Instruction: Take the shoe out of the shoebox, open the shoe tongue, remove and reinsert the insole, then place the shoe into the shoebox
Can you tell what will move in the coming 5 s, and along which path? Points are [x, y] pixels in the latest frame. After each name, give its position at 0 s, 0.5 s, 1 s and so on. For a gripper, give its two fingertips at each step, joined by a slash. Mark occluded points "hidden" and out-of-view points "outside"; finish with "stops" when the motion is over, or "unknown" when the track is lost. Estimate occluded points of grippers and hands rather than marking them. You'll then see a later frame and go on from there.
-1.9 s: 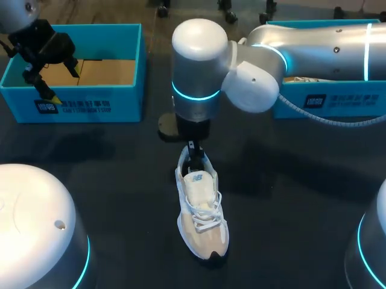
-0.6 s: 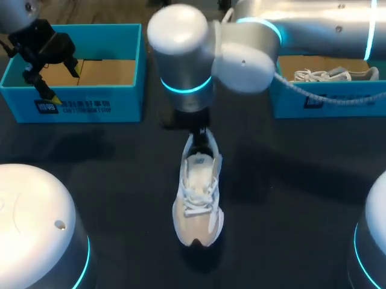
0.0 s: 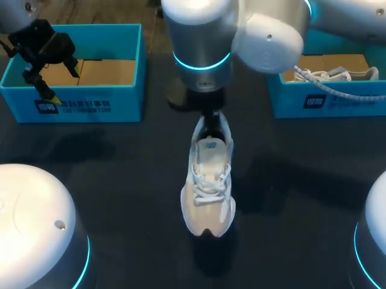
white and beige sneaker: [209, 177] [251, 130] [280, 94] [289, 74] [308, 61] [334, 44] [335, 42] [362, 16] [359, 9] [361, 7] [367, 10]
robot's left gripper: [76, 79]/[60, 103] [76, 79]/[60, 102] [76, 79]/[60, 102] [76, 79]/[60, 102] [73, 75]/[60, 99] [66, 62]/[68, 82] [60, 60]/[76, 75] [35, 55]/[61, 61] [30, 60]/[59, 60] [25, 63]/[55, 62] [26, 63]/[56, 62]
robot's right gripper: [216, 123]/[215, 119] [248, 76]/[248, 71] [272, 43]/[271, 38] [279, 31]/[278, 27] [307, 15]/[306, 11] [330, 1]/outside outside outside outside outside outside

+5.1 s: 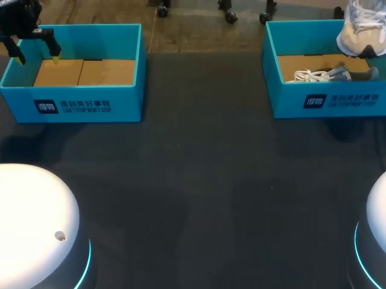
white and beige sneaker: [369, 11] [358, 10] [347, 10] [338, 11] [336, 22] [334, 32] [333, 40] [331, 39] [332, 38] [333, 40] [330, 41]
robot's right gripper: outside [382, 12]/[384, 9] [384, 13]/outside outside [384, 22]/outside [381, 24]/[385, 23] [378, 35]/[382, 33] [377, 33]/[381, 32] [377, 33]/[382, 32] [379, 36]/[383, 35] [373, 38]/[377, 37]

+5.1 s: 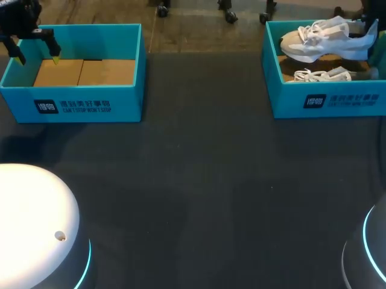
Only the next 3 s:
white and beige sneaker: [329, 42] [326, 49] [326, 54] [324, 56] stops
robot's right gripper: [373, 39]/[377, 38] [368, 48]/[372, 47] [367, 54]/[371, 54] [364, 56]/[368, 55] [363, 60]/[367, 59] [359, 58]/[371, 56] [352, 44]/[379, 40]

